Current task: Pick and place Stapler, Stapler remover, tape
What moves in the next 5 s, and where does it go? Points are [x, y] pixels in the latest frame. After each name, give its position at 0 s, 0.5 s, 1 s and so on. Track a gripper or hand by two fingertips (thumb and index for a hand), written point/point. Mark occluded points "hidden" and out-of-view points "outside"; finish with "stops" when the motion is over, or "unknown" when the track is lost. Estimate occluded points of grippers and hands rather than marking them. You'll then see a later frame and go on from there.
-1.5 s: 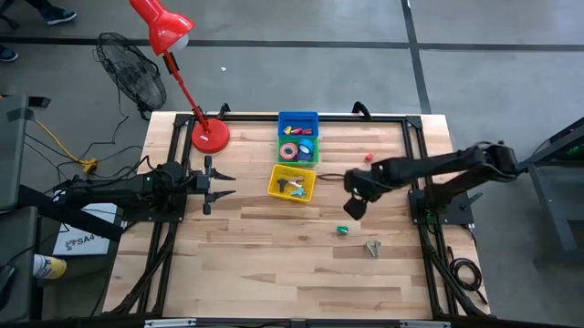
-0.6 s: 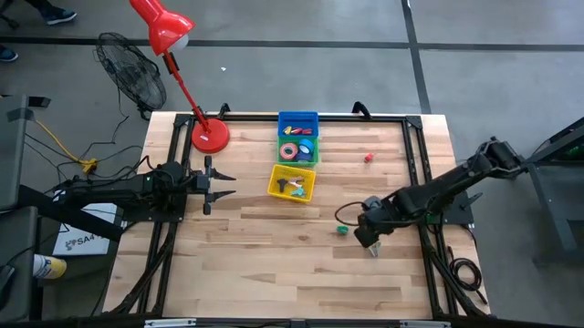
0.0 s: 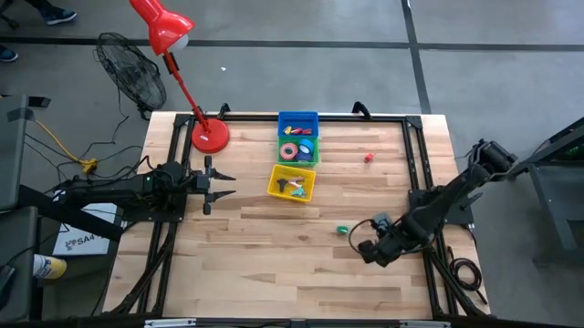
robot's right gripper: [370, 255]/[387, 247] [363, 254]/[379, 246] [364, 253]/[377, 246] [365, 246]/[370, 242] [345, 218]/[347, 214] [310, 181]/[310, 175] [297, 185]/[297, 180] [298, 188]/[297, 178] [296, 186]/[296, 169] [327, 170]/[338, 157] [352, 160]/[366, 152]

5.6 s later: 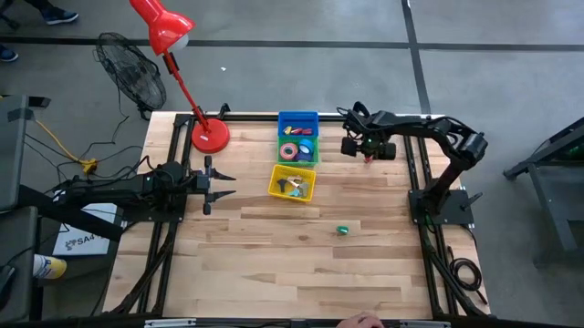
small red stapler: [369, 158] [369, 158] [368, 158] [367, 158] hidden hidden hidden hidden [300, 119] [301, 123] [302, 125]
hand on the left: [367, 326]/[382, 324] [371, 326]/[389, 323] [371, 326]/[389, 324] [369, 326]/[386, 325] [364, 326]/[380, 326] outside [329, 325]/[349, 310] [321, 321]/[333, 298] [314, 318]/[318, 285] [317, 315]/[322, 285] [312, 323]/[320, 302]
hand on the right: outside outside outside outside outside outside outside outside outside [339, 314]/[344, 293] [338, 322]/[345, 306]
robot's right gripper: [355, 157]/[372, 159] [359, 156]/[373, 162] [362, 156]/[372, 162] [362, 158]/[367, 160] [357, 161]/[360, 162] [335, 144]/[338, 143] [308, 126]/[310, 124] [298, 122]/[299, 120] [298, 121]/[300, 118] [299, 124]/[302, 116] [309, 129]/[313, 119]

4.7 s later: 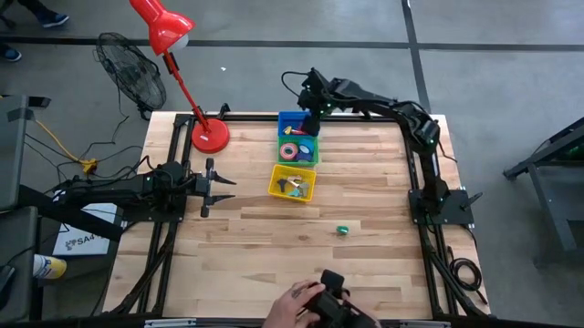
hand on the left: [319, 317]/[325, 287] [308, 326]/[318, 313] outside outside outside outside outside outside outside outside outside
hand on the right: [339, 314]/[344, 293] [338, 326]/[345, 315] outside outside outside outside outside outside outside outside outside
robot's right gripper: [304, 122]/[308, 113] [307, 136]/[310, 125] [317, 152]/[320, 141] [326, 165]/[328, 154] [327, 171]/[329, 160] [327, 170]/[329, 159] [327, 184]/[328, 173] [339, 206]/[340, 194] [347, 227]/[347, 214] [349, 239]/[348, 226] [343, 238]/[343, 225]

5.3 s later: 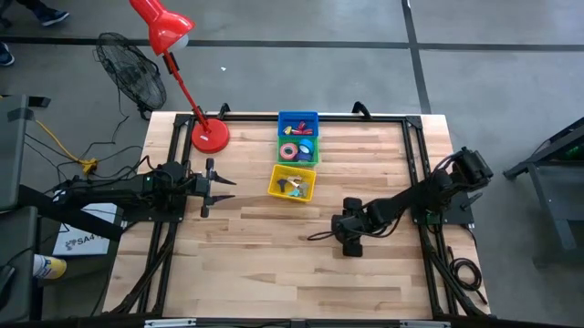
hand on the left: outside outside outside outside [317, 326]/[333, 319] [308, 312]/[318, 290] [319, 324]/[332, 303] outside outside outside outside
robot's right gripper: [340, 238]/[340, 226] [341, 234]/[340, 226] [335, 218]/[334, 216] [318, 163]/[318, 161] [303, 128]/[304, 125] [299, 128]/[303, 124] [297, 127]/[303, 121] [318, 137]/[323, 130] [343, 172]/[346, 166] [358, 193]/[357, 185] [363, 201]/[360, 191]

